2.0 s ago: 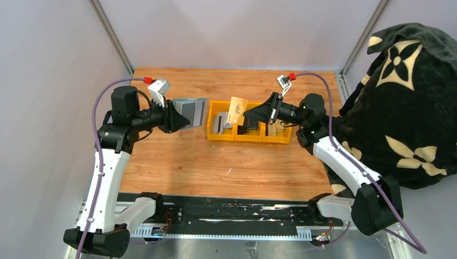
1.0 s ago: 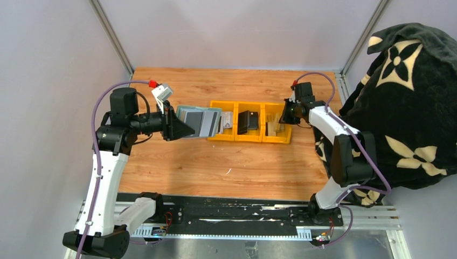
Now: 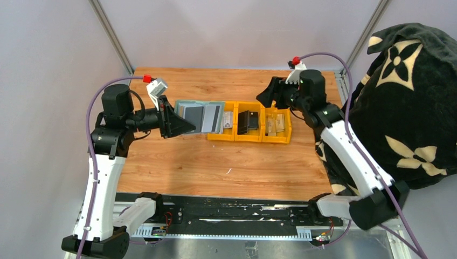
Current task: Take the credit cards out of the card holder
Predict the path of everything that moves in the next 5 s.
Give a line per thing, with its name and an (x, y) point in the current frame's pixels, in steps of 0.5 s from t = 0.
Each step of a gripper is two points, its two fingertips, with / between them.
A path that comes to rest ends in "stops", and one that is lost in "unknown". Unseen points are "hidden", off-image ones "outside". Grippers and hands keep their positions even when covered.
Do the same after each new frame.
grey-green card holder: (199, 117) (199, 109) (200, 122) (202, 140) (202, 155) (203, 165) (209, 147) (214, 150) (217, 157) (217, 154) (217, 153)
silver card with black stripe: (211, 118) (213, 108) (211, 120) (209, 137) (208, 150) (207, 158) (211, 138) (210, 141) (211, 149) (212, 146) (213, 143)
robot's left gripper: (194, 122)/(196, 125) (195, 113)/(196, 116) (193, 114)/(199, 126) (190, 122)/(197, 143) (206, 150)/(206, 168) (206, 161)/(206, 162) (211, 142)/(211, 143) (208, 138)/(208, 152) (209, 146)/(209, 154) (209, 156)/(209, 157) (209, 149)/(209, 150)
robot's right gripper: (257, 97)/(270, 97) (222, 118)/(222, 112) (217, 116)/(217, 116) (217, 150)/(217, 150) (219, 166)/(219, 166) (212, 163)/(212, 160) (210, 144)/(210, 142) (213, 140)/(213, 140) (214, 155)/(214, 155) (209, 157)/(209, 152) (217, 154)/(217, 149)

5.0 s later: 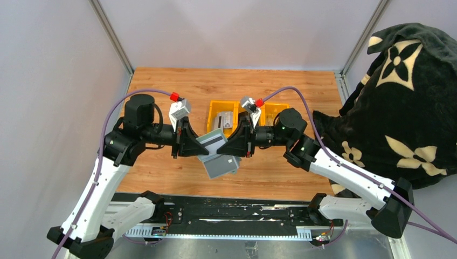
grey-green card holder: (217, 153) (218, 159) (216, 164) (214, 163) (213, 146) (210, 137) (207, 135) (204, 138) stops
silver card with black stripe: (213, 143) (207, 150) (205, 156) (203, 156) (206, 142) (205, 135) (203, 135) (202, 137) (206, 142) (210, 142) (211, 141)
robot's left gripper: (209, 149)/(209, 150) (210, 148)/(210, 159) (209, 162)/(208, 168) (209, 165)/(208, 166) (211, 147)/(211, 148) (211, 139)/(211, 140) (209, 138)/(210, 139) (208, 140)/(209, 143) (210, 145)/(210, 148) stops
robot's right gripper: (217, 151)/(217, 150) (213, 153)/(213, 152) (214, 163)/(214, 163) (212, 161)/(212, 155) (221, 133)/(222, 130) (214, 135)/(215, 133) (209, 132)/(209, 131) (205, 132)/(205, 132) (211, 137)/(211, 137) (218, 137)/(218, 137) (217, 135)/(216, 134)

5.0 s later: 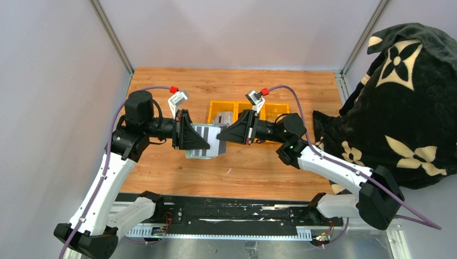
grey-green card holder: (205, 141) (206, 140) (206, 137) (205, 135) (202, 137) (199, 144) (199, 164) (195, 165) (196, 164) (197, 163) (198, 153)
silver card with black stripe: (211, 141) (215, 141) (218, 140) (220, 137) (244, 124) (226, 114) (222, 120) (220, 124) stops
robot's left gripper: (210, 144)/(210, 145) (210, 143)/(210, 144) (210, 140)/(210, 141) (209, 137)/(209, 138) (204, 139)/(205, 140) (196, 144)/(197, 146) (195, 163)/(195, 165) (194, 164)/(193, 166) (197, 154)/(197, 157) (199, 154)/(197, 165) (197, 165)/(195, 173)
robot's right gripper: (217, 135)/(216, 135) (223, 136)/(223, 136) (223, 137)/(222, 136) (222, 135)/(222, 135) (248, 120)/(248, 120) (230, 107)/(230, 107) (224, 119)/(224, 119) (221, 114)/(231, 113) (228, 102)/(238, 101) (235, 118)/(246, 117) (245, 122)/(256, 121)

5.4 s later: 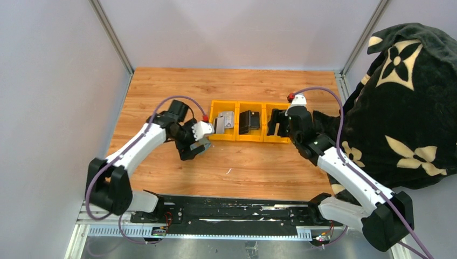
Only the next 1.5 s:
robot's left gripper: (189, 139)/(194, 158) (172, 115)/(187, 127) (167, 122)/(184, 127) (162, 129)/(181, 132)
robot's right gripper: (270, 123)/(287, 123) (307, 127)/(328, 132) (319, 135)/(337, 144) (307, 134)/(326, 137)

